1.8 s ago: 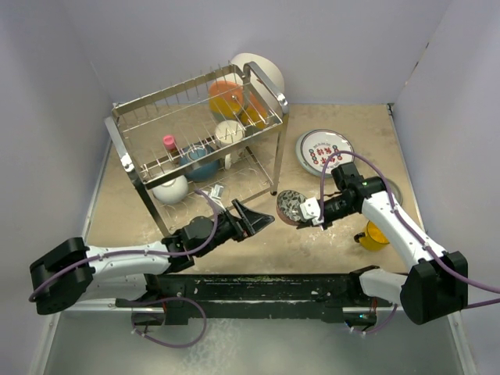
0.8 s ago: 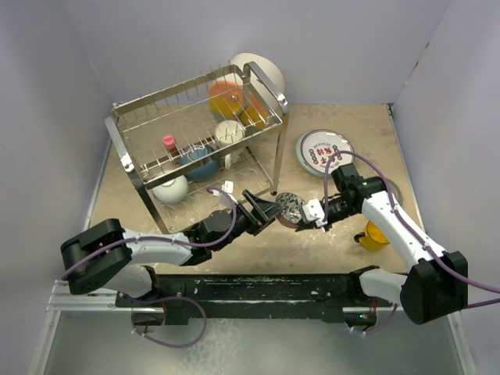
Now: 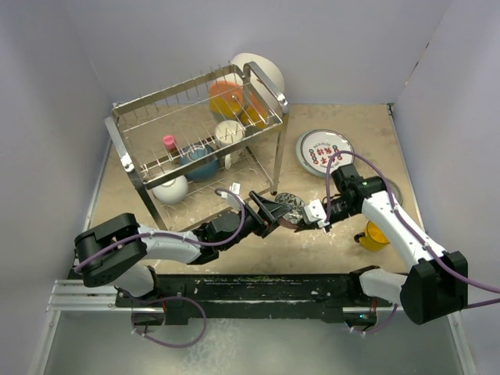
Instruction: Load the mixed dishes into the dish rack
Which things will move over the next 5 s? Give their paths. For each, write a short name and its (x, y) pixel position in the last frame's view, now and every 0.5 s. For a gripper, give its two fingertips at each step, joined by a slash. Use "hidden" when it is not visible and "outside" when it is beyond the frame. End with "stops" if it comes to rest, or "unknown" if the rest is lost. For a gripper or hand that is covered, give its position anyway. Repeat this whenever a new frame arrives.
pink bowl with patterned interior: (290, 211) (290, 210) (289, 210) (285, 211) (275, 209) (266, 206) (263, 208) (260, 214) (263, 213) (265, 211) (261, 210)
robot's left gripper: (283, 219)/(291, 207) (283, 217)/(289, 207) (280, 217)/(287, 208) (276, 217)/(284, 210) (263, 217)/(273, 209) (254, 212)/(265, 204) (252, 213)/(265, 207) (249, 216)/(266, 213) (252, 214)/(270, 213) (256, 210)/(275, 211) (253, 207)/(272, 210)
robot's right gripper: (294, 229)/(293, 228) (294, 229)/(293, 227) (295, 235)/(289, 220) (296, 237)/(288, 218) (299, 237)/(291, 215) (300, 233)/(293, 211) (299, 225)/(295, 204) (289, 210)/(290, 200) (280, 211)/(282, 208) (275, 214)/(276, 213) (274, 213)/(275, 212)

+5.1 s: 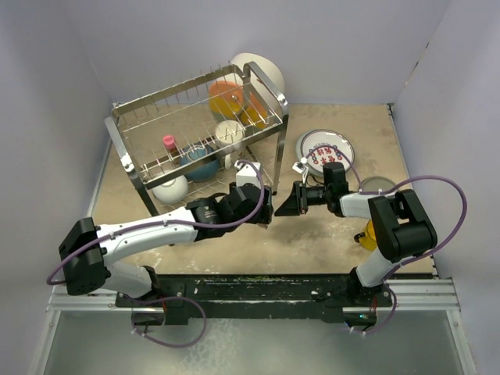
pink bowl with patterned interior: (260, 209) (255, 206) (249, 203) (243, 201) hidden hidden hidden (201, 204) stops
robot's left gripper: (252, 206)/(272, 209) (249, 202)/(269, 207) (245, 197)/(266, 203) (241, 190)/(261, 197) (232, 185)/(252, 192) (218, 182)/(237, 189) (201, 187)/(219, 194) (191, 196)/(208, 202) (190, 196)/(210, 204) (201, 194)/(226, 204) (217, 197)/(232, 203)

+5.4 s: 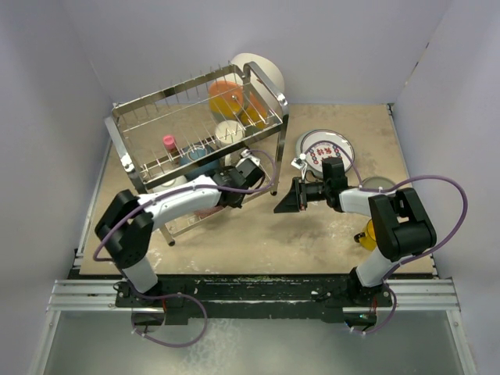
yellow mug with black handle: (377, 234) (377, 234) (377, 234) (377, 234) (377, 234) (377, 234) (377, 234) (377, 234) (378, 234) (371, 218) (353, 206)
robot's left gripper: (228, 198)/(230, 199) (216, 201)/(222, 203) (221, 198)/(238, 203) (242, 204)/(257, 211) (262, 223)/(274, 234) (271, 218)/(283, 235) (271, 215)/(285, 234) (275, 215)/(288, 235) (276, 217)/(289, 236) (274, 216)/(289, 232) (273, 216)/(289, 227)
robot's right gripper: (274, 210)/(274, 209) (274, 210)/(275, 209) (275, 207)/(276, 204) (281, 204)/(283, 199) (294, 194)/(297, 185) (322, 184)/(334, 168) (369, 201)/(389, 181) (390, 224)/(409, 208) (387, 228)/(392, 224) (387, 213)/(388, 212) (353, 195)/(354, 194)

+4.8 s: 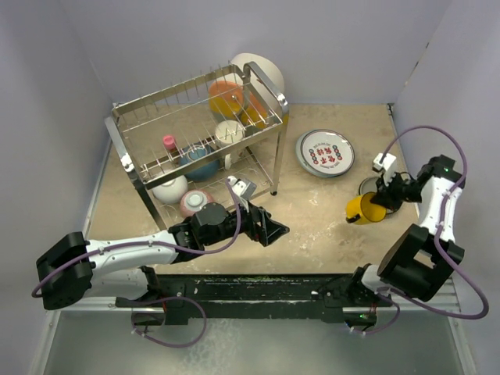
yellow mug with black handle: (366, 209) (341, 202) (335, 195) (330, 197) (329, 200) (330, 201) (327, 198) (325, 196) (314, 194) (306, 192) (301, 198)
robot's left gripper: (272, 215)/(288, 228) (279, 217)/(293, 224) (294, 222)/(303, 224) (308, 228)/(314, 218) (323, 229)/(325, 212) (332, 217)/(330, 204) (334, 212)/(333, 209) (333, 209)/(332, 207) (320, 210)/(320, 208) (311, 209)/(312, 208) (301, 214)/(303, 214)
robot's right gripper: (371, 199)/(371, 198) (346, 189)/(347, 188) (341, 179)/(342, 178) (335, 182)/(335, 180) (334, 184)/(334, 183) (334, 185)/(334, 184) (335, 183)/(335, 182) (333, 186)/(336, 178) (330, 193)/(337, 172) (336, 190)/(345, 169) (340, 188)/(350, 168)

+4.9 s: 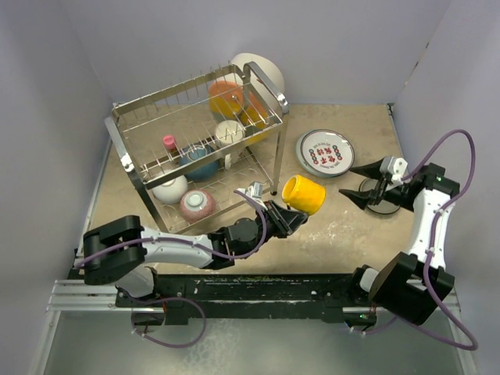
yellow mug with black handle: (303, 196) (294, 203) (275, 198) (258, 189) (247, 181) (242, 177) (243, 177) (247, 172) (250, 169) stops
robot's left gripper: (305, 213)/(307, 213) (286, 219)/(288, 220) (263, 212)/(265, 214) (244, 204)/(246, 206) (236, 193)/(238, 195) (233, 190)/(235, 191) (235, 191)/(237, 192) (238, 186)/(241, 188) (244, 183)/(246, 184) (245, 184)/(248, 185) (240, 182)/(255, 187)

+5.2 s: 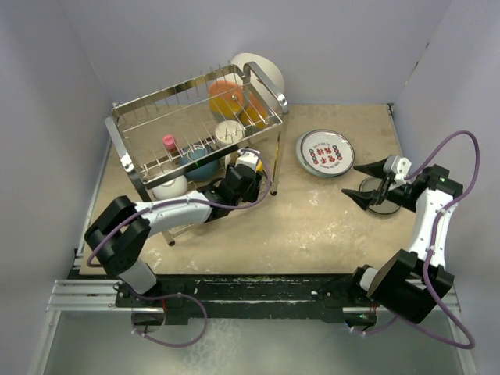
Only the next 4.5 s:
robot's left gripper: (239, 184)/(255, 189) (240, 193)/(257, 199) (244, 198)/(259, 205) (259, 208)/(273, 218) (272, 213)/(284, 225) (279, 220)/(290, 231) (272, 221)/(283, 233) (257, 218)/(275, 232) stops
robot's right gripper: (342, 188)/(354, 167) (342, 189)/(354, 167) (342, 189)/(354, 167) (343, 188)/(354, 167) (343, 188)/(355, 167) (347, 183)/(357, 165) (334, 163)/(355, 142) (311, 155)/(328, 142) (309, 162)/(318, 154) (308, 163)/(316, 156)

